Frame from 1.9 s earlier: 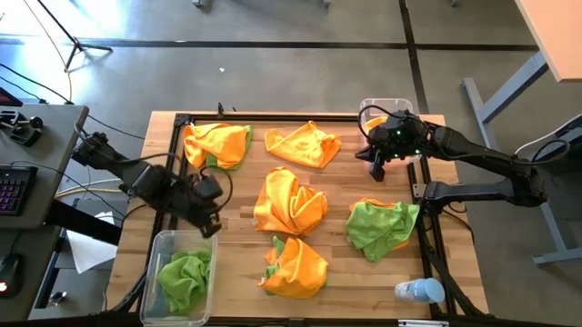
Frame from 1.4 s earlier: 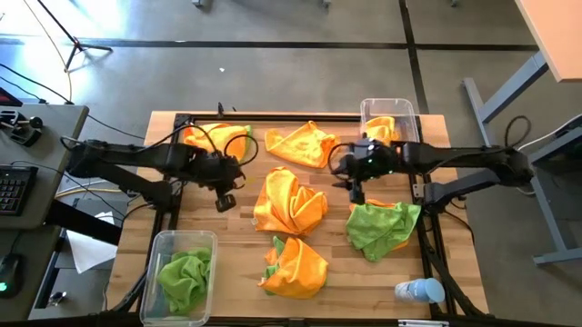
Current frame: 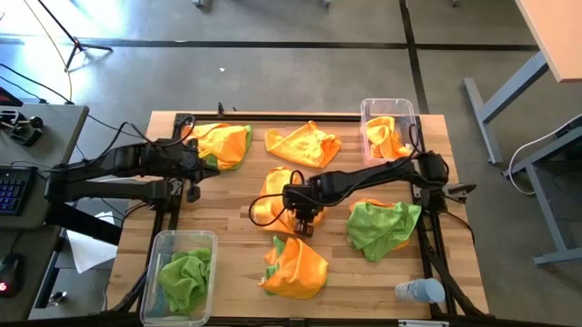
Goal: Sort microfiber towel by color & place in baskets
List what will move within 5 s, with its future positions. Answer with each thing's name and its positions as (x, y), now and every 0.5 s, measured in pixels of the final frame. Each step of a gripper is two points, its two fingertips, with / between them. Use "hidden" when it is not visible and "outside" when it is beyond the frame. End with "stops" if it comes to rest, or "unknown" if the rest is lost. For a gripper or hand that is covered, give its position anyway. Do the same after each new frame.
orange microfiber towel: (281, 199) (320, 165) (359, 132) (377, 124) (389, 123) (388, 130) (386, 136) stops
robot's left gripper: (220, 173)/(220, 173) (219, 173)/(219, 173) (219, 170)/(219, 170) (222, 162)/(222, 162) (230, 154)/(230, 154) stops
robot's right gripper: (298, 216)/(299, 215) (307, 173)/(307, 173) (369, 110)/(369, 110) (418, 91)/(419, 91) (414, 99)/(414, 99) (393, 114)/(393, 114) (382, 132)/(382, 132) (380, 136)/(380, 135) (382, 134)/(386, 128) (391, 129)/(397, 124) (395, 131)/(396, 130)

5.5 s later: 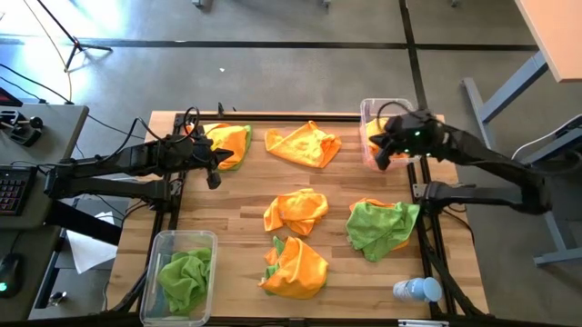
orange microfiber towel: (304, 145) (304, 145) (304, 145) (304, 146) (302, 147) (296, 147) (306, 130) (342, 106) (382, 115) (388, 130) (388, 131)
robot's left gripper: (234, 153)/(234, 153) (233, 154)/(233, 154) (225, 155)/(225, 155) (217, 157)/(217, 157) stops
robot's right gripper: (369, 139)/(369, 139) (324, 150)/(324, 150) (303, 142)/(304, 141) (305, 151)/(315, 143) (306, 159)/(319, 150) (307, 155)/(308, 155) (310, 133)/(310, 132) (376, 104)/(377, 103) (406, 109)/(406, 109) (391, 133)/(391, 133) (388, 130)/(388, 130)

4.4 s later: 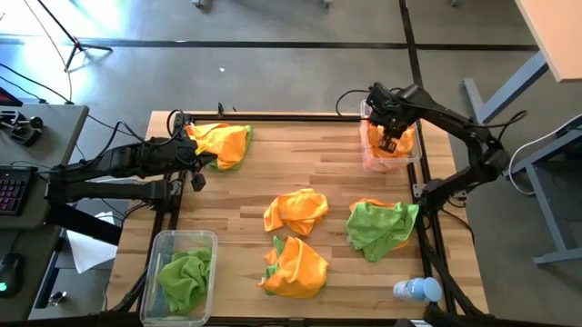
robot's left gripper: (218, 156)/(218, 156) (218, 156)/(218, 156) (218, 156)/(218, 156) (218, 156)/(218, 156) (218, 156)/(218, 156) (218, 156)/(218, 156) (218, 156)/(218, 156) (219, 157)/(219, 157) (222, 159)/(222, 159) (223, 156)/(227, 165) (224, 160)/(228, 169)
robot's right gripper: (393, 133)/(393, 133) (389, 130)/(389, 130) (388, 129)/(388, 129) (381, 130)/(381, 130) (385, 142)/(385, 142) (383, 150)/(385, 145) (384, 138)/(387, 128) (382, 131)/(389, 123) (385, 130)/(385, 130) (354, 161)/(354, 161) (342, 195)/(342, 195)

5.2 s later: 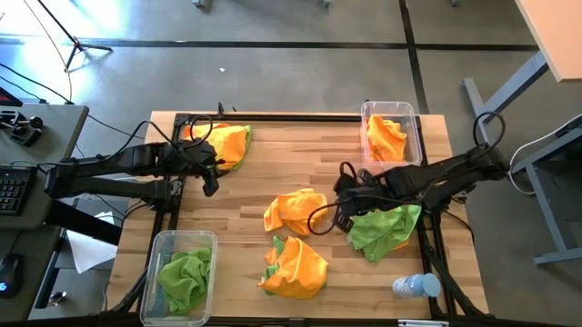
robot's left gripper: (226, 163)/(229, 171) (230, 174)/(232, 183) (239, 172)/(243, 181) (219, 146)/(227, 151) (216, 147)/(224, 150) (217, 152)/(225, 156) (215, 151)/(223, 155) (220, 155)/(228, 158) (219, 164)/(228, 166) (220, 159)/(229, 160) (216, 165)/(221, 166)
robot's right gripper: (337, 201)/(337, 201) (324, 216)/(324, 216) (332, 218)/(332, 218) stops

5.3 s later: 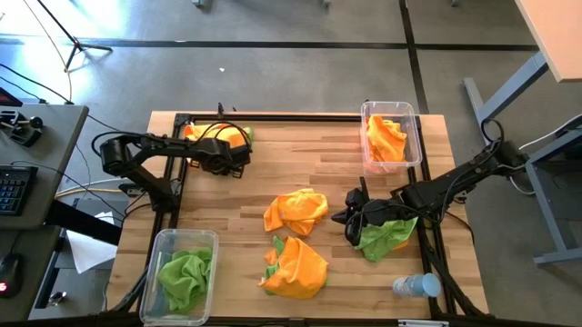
orange microfiber towel: (215, 144) (213, 146) (218, 131) (231, 116) (279, 141) (292, 163) (294, 155) (306, 143) (321, 129) (358, 114) (380, 121)
robot's left gripper: (217, 168)/(220, 168) (221, 162)/(221, 162) (203, 114)/(203, 114) (213, 76)/(213, 76) (271, 115)/(271, 115) (292, 130)/(292, 130) (282, 125)/(282, 125) (267, 135)/(267, 136) (257, 137)/(261, 145) (230, 151)/(235, 159) (221, 153)/(226, 160)
robot's right gripper: (332, 218)/(332, 218) (331, 217)/(331, 217) (330, 206)/(330, 206) (318, 189)/(320, 183) (308, 159)/(316, 143) (285, 151)/(293, 134) (285, 154)/(289, 146) (298, 141)/(298, 140) (322, 123)/(322, 123) (372, 99)/(372, 99) (403, 106)/(403, 106)

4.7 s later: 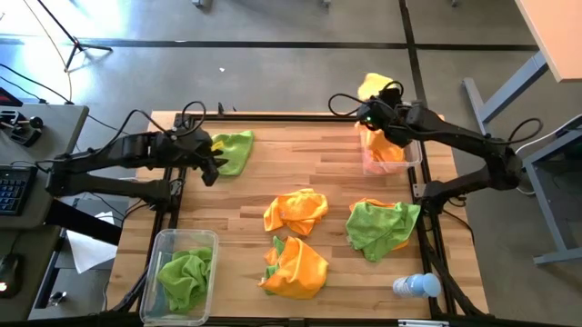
orange microfiber towel: (376, 114) (383, 128) (381, 131) (381, 133) (382, 133) (382, 133) (382, 133) (383, 134) (383, 136) stops
robot's left gripper: (223, 153)/(228, 160) (222, 152)/(226, 159) (225, 148)/(230, 154) (223, 143)/(229, 148) (223, 143)/(229, 147) (223, 143)/(229, 147) (223, 143)/(229, 147) (223, 144)/(229, 148) stops
robot's right gripper: (387, 100)/(387, 100) (395, 116)/(395, 116) (385, 134)/(385, 134) (380, 137)/(386, 137) (379, 136)/(392, 136) (384, 131)/(393, 128) (389, 129)/(389, 129) (389, 140)/(389, 140) (385, 146)/(385, 146) (381, 148)/(382, 146) (392, 144)/(396, 136)

